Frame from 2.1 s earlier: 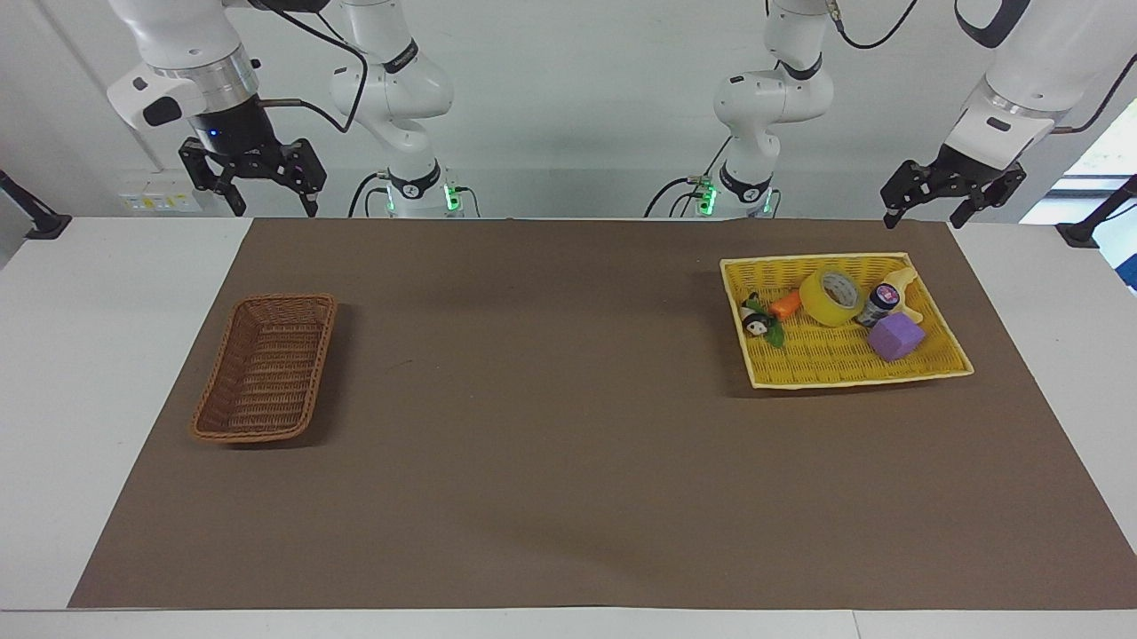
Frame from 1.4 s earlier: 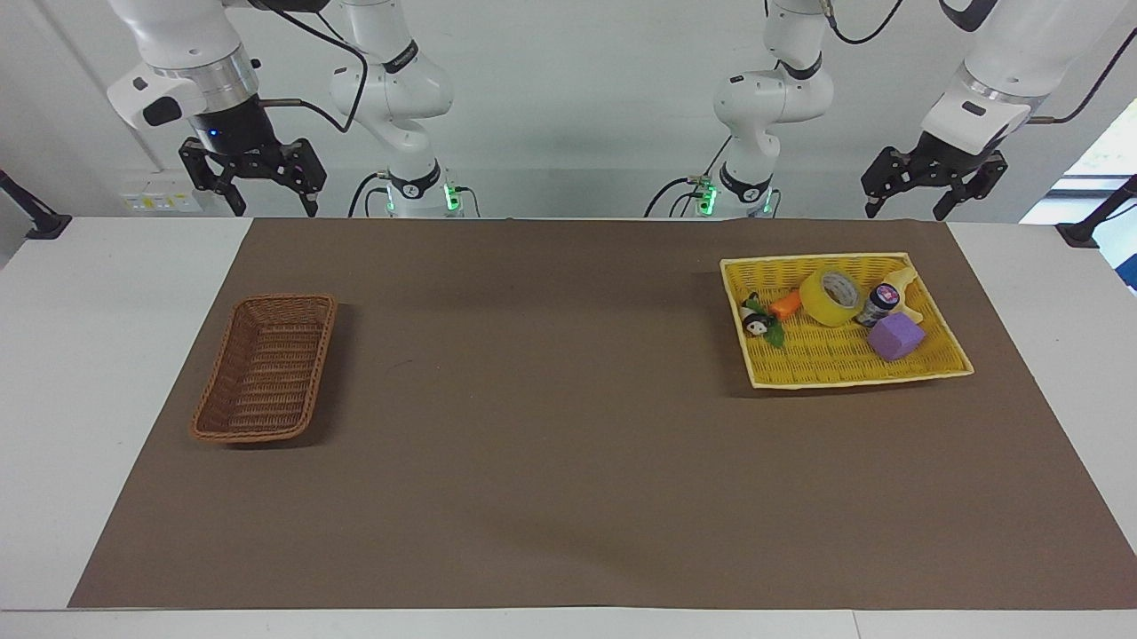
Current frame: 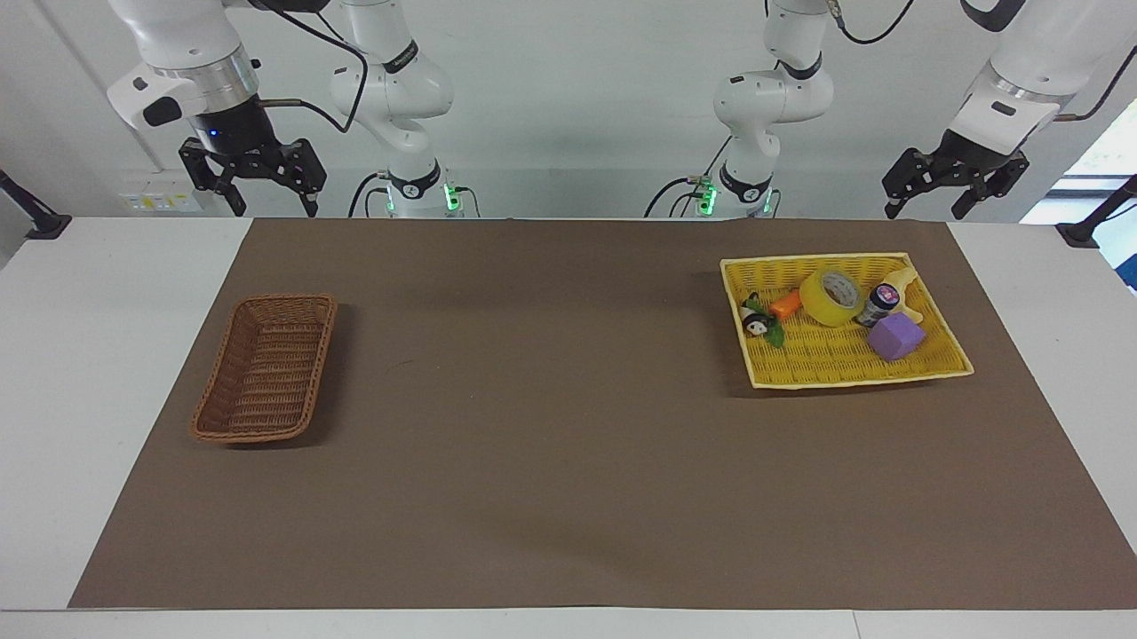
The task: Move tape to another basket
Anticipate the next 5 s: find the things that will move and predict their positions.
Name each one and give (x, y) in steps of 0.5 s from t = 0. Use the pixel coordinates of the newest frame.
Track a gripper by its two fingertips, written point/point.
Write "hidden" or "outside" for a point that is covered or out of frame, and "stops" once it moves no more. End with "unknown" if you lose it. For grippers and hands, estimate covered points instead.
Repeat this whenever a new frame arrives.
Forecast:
yellow tape roll: (830, 296) (830, 296) (830, 296) (830, 296) (829, 295) (827, 294) (838, 280) (830, 270) (801, 268) (695, 256) (617, 233)
robot's left gripper: (892, 214)/(954, 214) (878, 224)/(936, 223) (881, 249)/(927, 242) (855, 271)/(892, 262) (837, 289)/(858, 284) (841, 290)/(851, 287) (861, 275)/(871, 273) (871, 268)/(882, 267) (836, 267)/(849, 265) (712, 259)/(724, 258) (639, 240)/(651, 243)
robot's right gripper: (244, 212)/(311, 212) (244, 212)/(311, 212) (244, 212)/(311, 212) (244, 212)/(311, 212) (244, 212)/(311, 212) (244, 212)/(311, 212) (244, 212)/(311, 212) (244, 212)/(311, 212) (245, 211)/(312, 211) (237, 203)/(299, 201) (319, 235)/(378, 222)

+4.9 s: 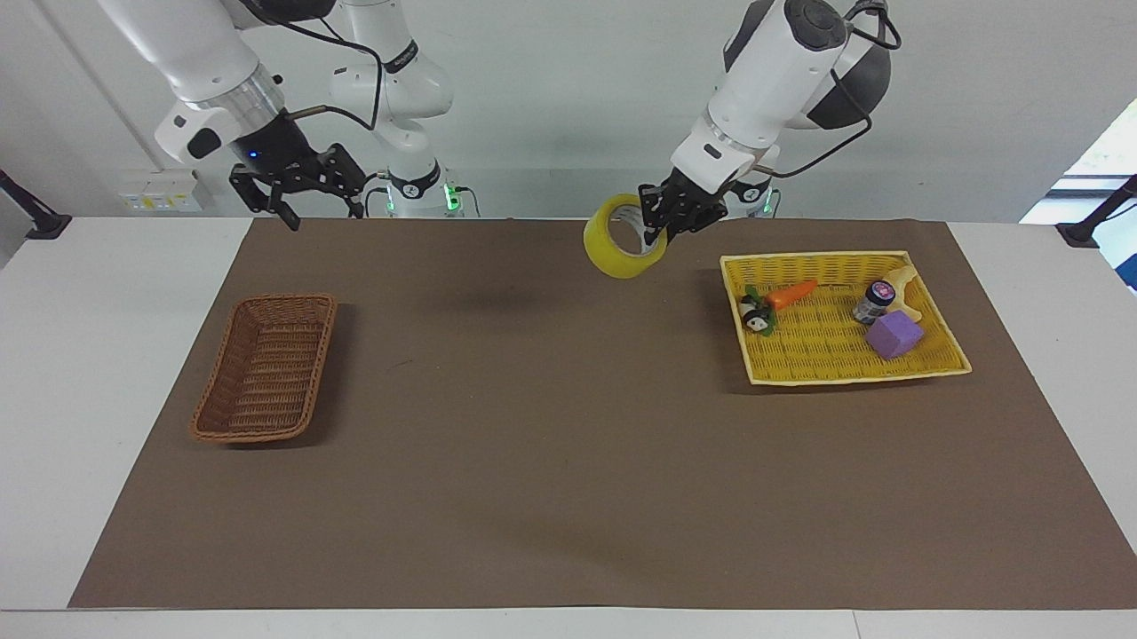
yellow tape roll: (625, 236) (587, 224) (574, 224) (538, 240) (518, 245) (496, 240) (488, 239) (474, 240) (376, 263) (278, 283) (285, 320)
robot's left gripper: (650, 242)/(663, 243) (601, 231)/(613, 234) (588, 240)/(600, 244) (560, 247)/(572, 251) (541, 250)/(553, 253) (523, 240)/(546, 246) (597, 220)/(642, 225) (748, 241)/(799, 242) (862, 228)/(921, 222) (879, 211)/(940, 206) (879, 211)/(939, 206)
robot's right gripper: (298, 224)/(357, 213) (411, 261)/(462, 247) (484, 258)/(528, 246) (491, 250)/(530, 238) (494, 245)/(523, 235) (483, 244)/(492, 241) (481, 244)/(481, 244) (478, 242)/(478, 242) (370, 267)/(370, 267) (267, 287)/(267, 287) (278, 325)/(278, 325)

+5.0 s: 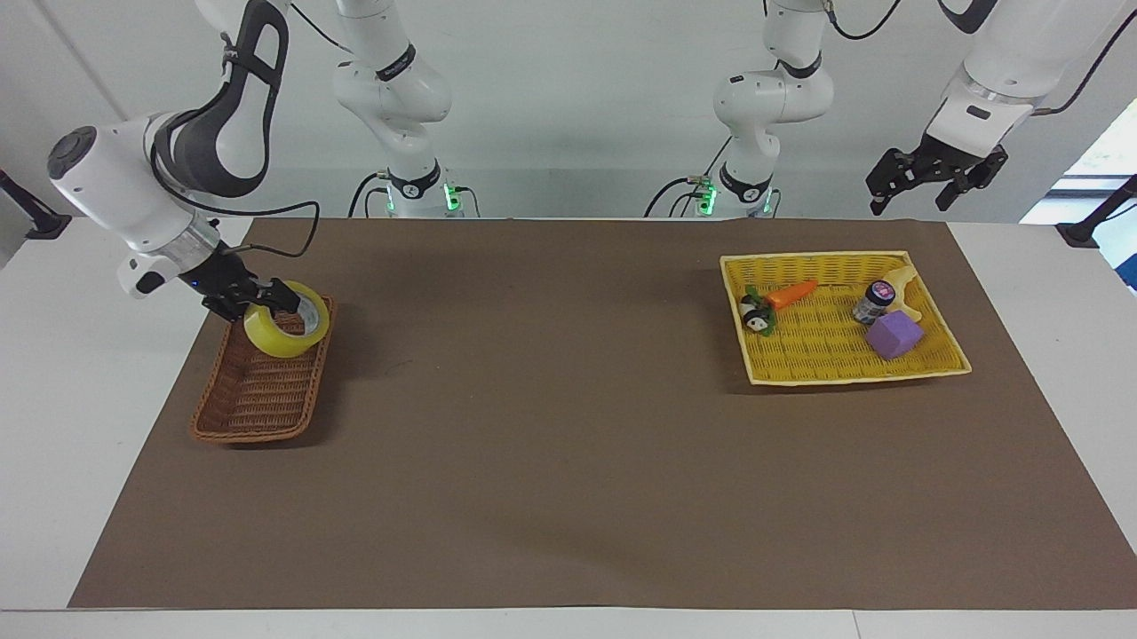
yellow tape roll: (286, 319) (265, 336) (272, 349) (283, 364) (272, 367) (258, 372) stops
robot's right gripper: (278, 325)/(278, 325) (258, 343)/(258, 343) (257, 350)/(257, 350) (273, 370)/(277, 369) (236, 369)/(278, 362) (181, 314)/(241, 305) (255, 279)/(315, 278) (307, 249)/(366, 254) (283, 210)/(345, 216) (269, 205)/(334, 210) (271, 199)/(336, 203)

